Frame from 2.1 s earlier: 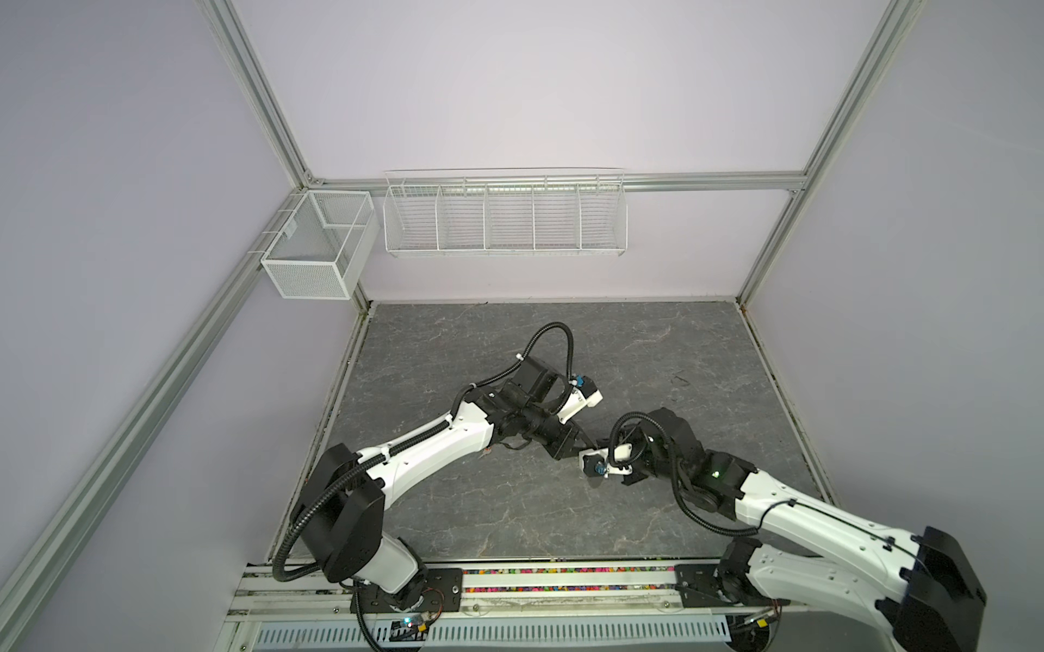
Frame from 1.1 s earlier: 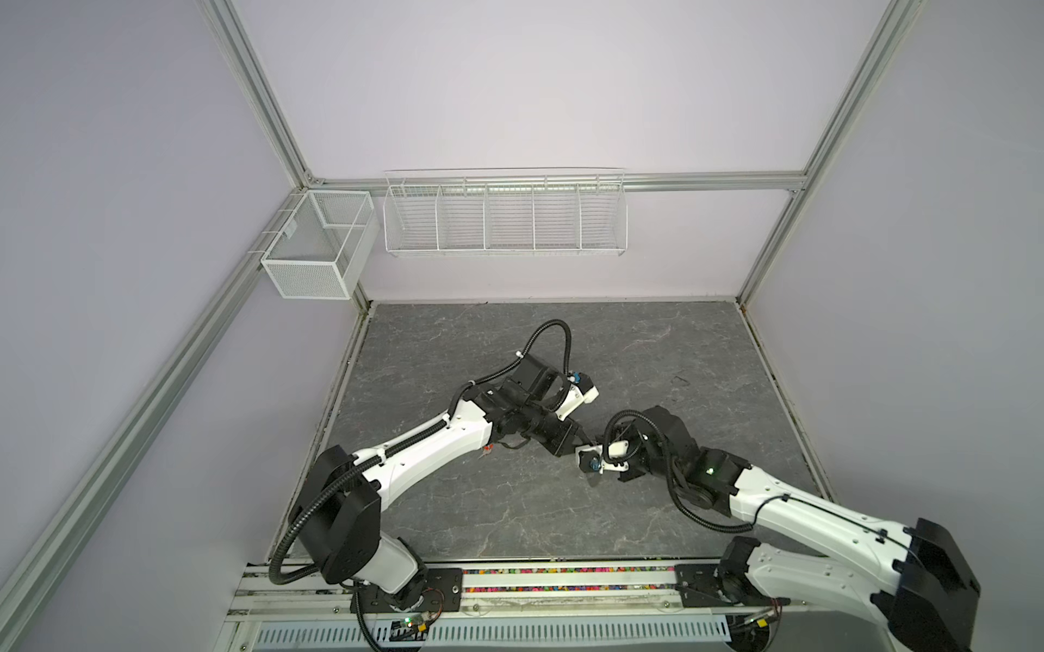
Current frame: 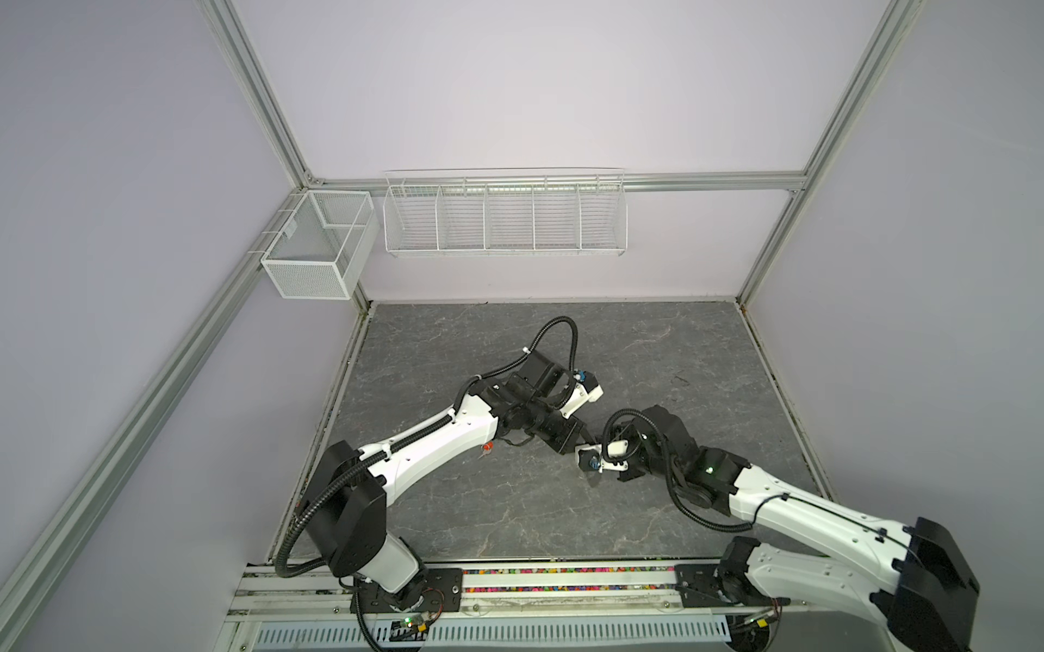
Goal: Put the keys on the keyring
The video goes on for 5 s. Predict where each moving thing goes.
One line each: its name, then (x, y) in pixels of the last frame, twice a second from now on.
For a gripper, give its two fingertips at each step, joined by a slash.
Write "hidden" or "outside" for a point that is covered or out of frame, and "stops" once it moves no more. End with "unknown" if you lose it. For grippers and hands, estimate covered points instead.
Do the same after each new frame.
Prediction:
robot's left gripper: (592, 446)/(592, 446) (591, 444)/(591, 444) (590, 446)/(590, 447) (591, 449)/(591, 449) (589, 452)/(590, 453) (573, 448)/(579, 456) (573, 431)/(578, 444) (585, 437)/(588, 450) (588, 444)/(588, 446) stops

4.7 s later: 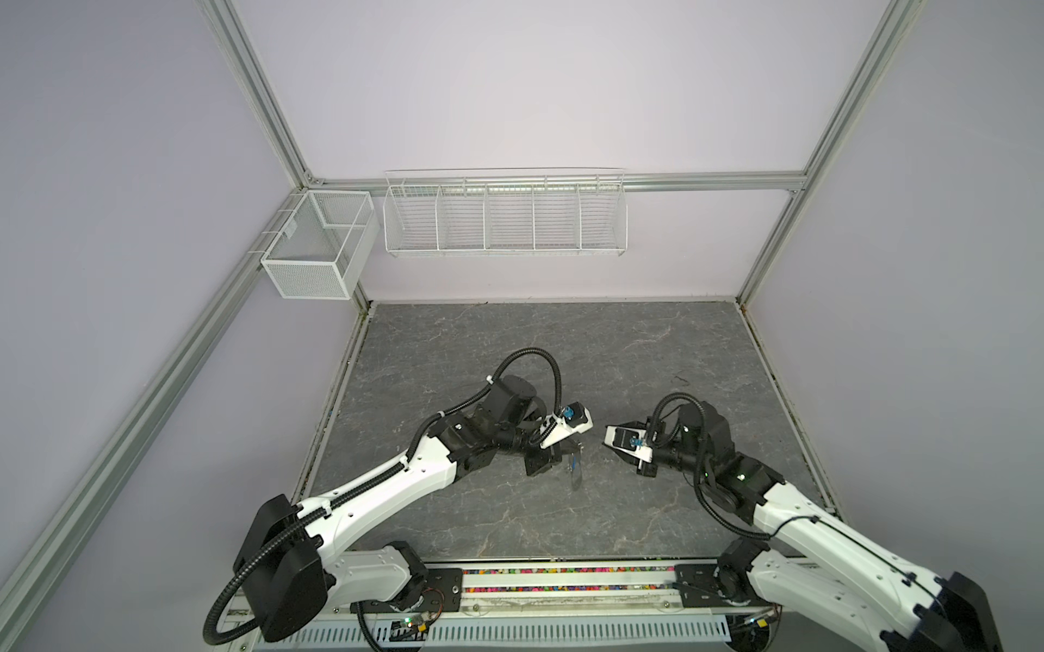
key with blue tag: (576, 458) (582, 454) hidden hidden hidden (586, 436) (586, 430) (586, 423) (592, 425) (583, 431) (581, 437)
keyring with grey metal plate: (576, 468) (577, 471) (581, 466) (585, 459) (588, 452) (591, 448) (593, 446) (595, 444) (595, 439) (586, 441) (587, 451)
robot's left gripper: (576, 447)/(576, 448) (579, 448)/(580, 448) (584, 448)/(584, 449) (584, 450)/(584, 451) (574, 434)/(578, 445) (579, 418)/(584, 430) (585, 422)/(586, 424) (579, 421)/(583, 431) (586, 429)/(586, 430) (573, 419)/(580, 435) (577, 416)/(581, 432)
robot's right gripper: (603, 440)/(607, 425) (590, 448)/(592, 438) (589, 440)/(591, 431) (587, 441)/(587, 439) (593, 433)/(594, 431) (594, 420)/(595, 419) (594, 421)/(594, 420) (597, 419)/(598, 417) (598, 416)/(598, 415) (596, 417)/(596, 415) (589, 424)/(590, 423)

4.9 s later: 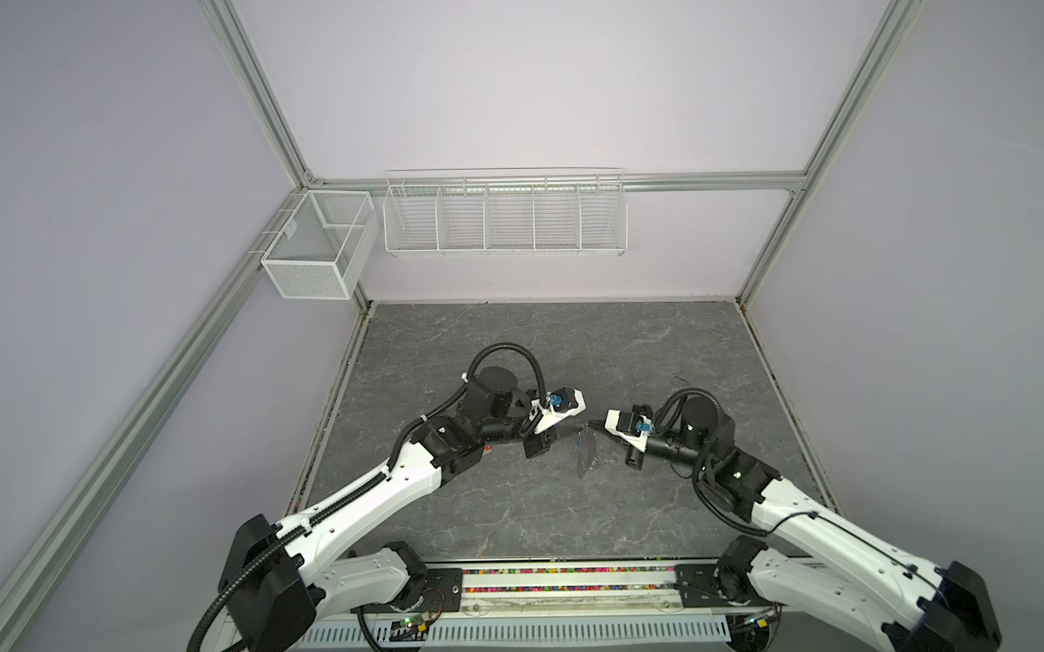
keyring with grey metal plate: (586, 452) (590, 450) (587, 440) (581, 443) (577, 443) (578, 438) (584, 435) (583, 430) (580, 440) (577, 447) (576, 447)
robot's left gripper: (575, 412)/(579, 428) (583, 423)/(584, 427) (583, 410)/(584, 411) (577, 414)/(577, 415) (577, 416)/(577, 417) (578, 415)/(578, 415) (579, 411)/(579, 412) (580, 404)/(581, 405) (580, 411)/(580, 412) (579, 423)/(579, 424) (578, 426)/(578, 427)
robot's right gripper: (590, 423)/(590, 422) (588, 425)/(589, 423) (591, 427)/(596, 411) (590, 419)/(596, 406) (583, 415)/(588, 405) (584, 412)/(588, 405) (588, 406)/(594, 398) (587, 400)/(593, 393) (585, 406)/(588, 401) (584, 419)/(587, 412) (583, 421)/(584, 419)

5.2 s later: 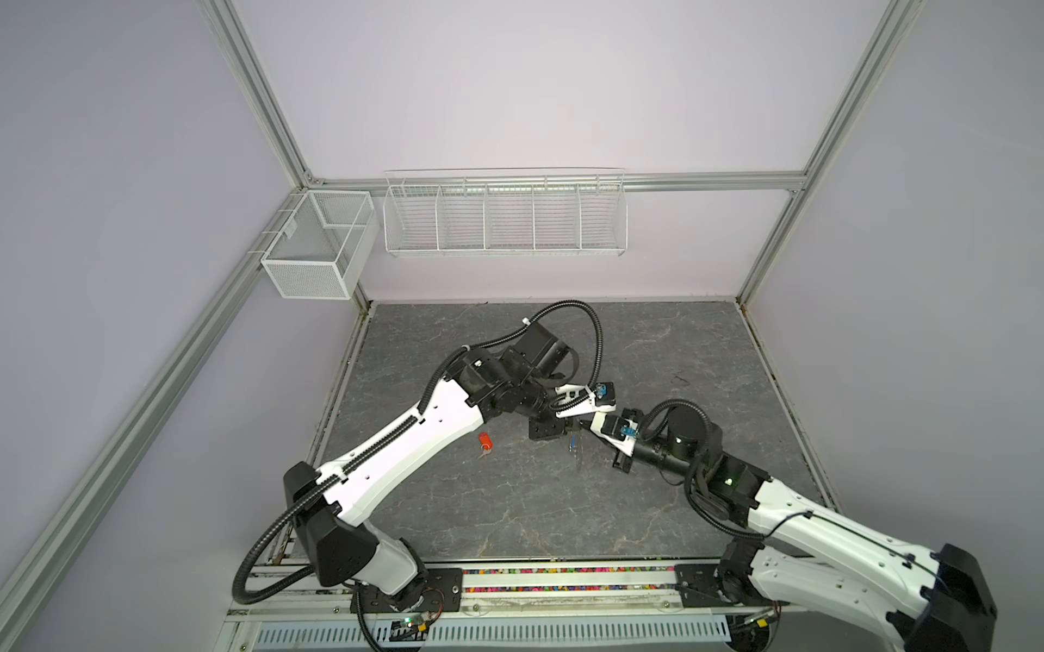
key with blue tag: (571, 440) (577, 427) (581, 417) (577, 416) (582, 407) (587, 401) (589, 393) (592, 396) (591, 402) (586, 411) (584, 414)
keyring with grey metal plate: (576, 447) (587, 437) (587, 437) (584, 434) (581, 427) (589, 421) (590, 414) (594, 414) (597, 416) (593, 422) (591, 425)
robot's left gripper: (577, 417)/(578, 429) (570, 413)/(574, 431) (571, 404)/(576, 421) (572, 406)/(577, 422) (574, 402)/(579, 414) (583, 401)/(588, 409) (587, 397)/(587, 397) (595, 400)/(599, 407) (569, 381)/(577, 396) (584, 396)/(587, 410) (584, 402)/(585, 410)
robot's right gripper: (582, 422)/(582, 421) (589, 415)/(590, 414) (589, 413)/(590, 412) (589, 413)/(590, 411) (593, 405)/(594, 404) (596, 396)/(596, 395) (597, 390)/(598, 389) (599, 388)/(600, 387) (602, 390)/(603, 389) (596, 399)/(597, 398) (591, 406)/(591, 405)

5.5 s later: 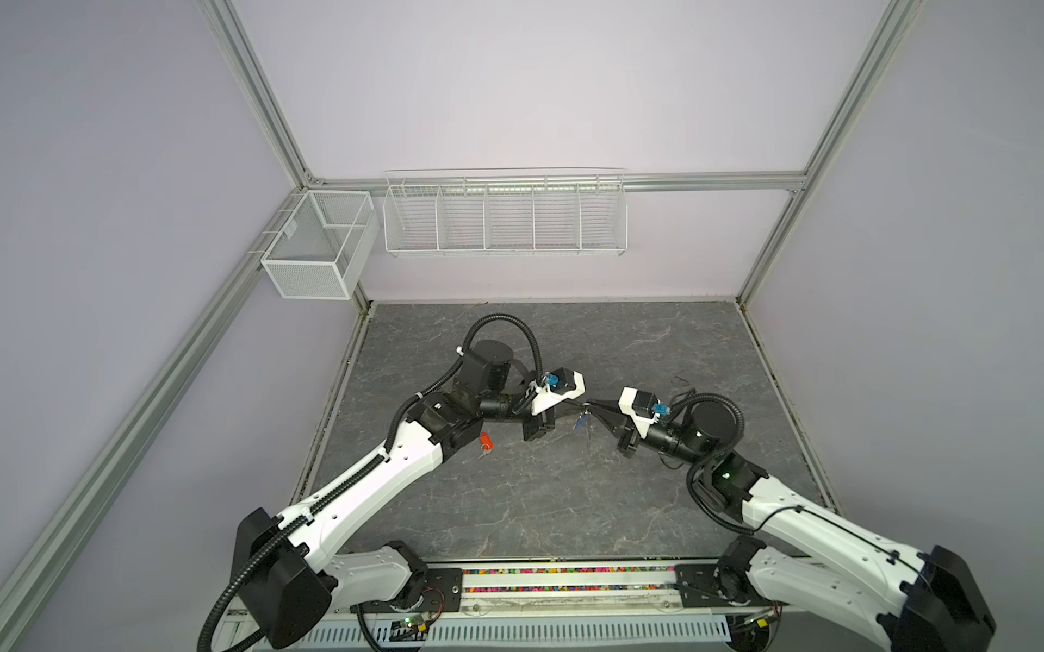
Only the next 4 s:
robot's left gripper: (582, 407)/(582, 408) (573, 398)/(573, 399) (576, 407)/(576, 407) (579, 408)/(579, 408) (582, 406)/(582, 407) (584, 402)/(585, 405) (559, 381)/(567, 397) (577, 394)/(583, 410) (575, 384)/(580, 400)
robot's right gripper: (587, 406)/(589, 402) (596, 404)/(605, 388) (587, 410)/(595, 397) stops

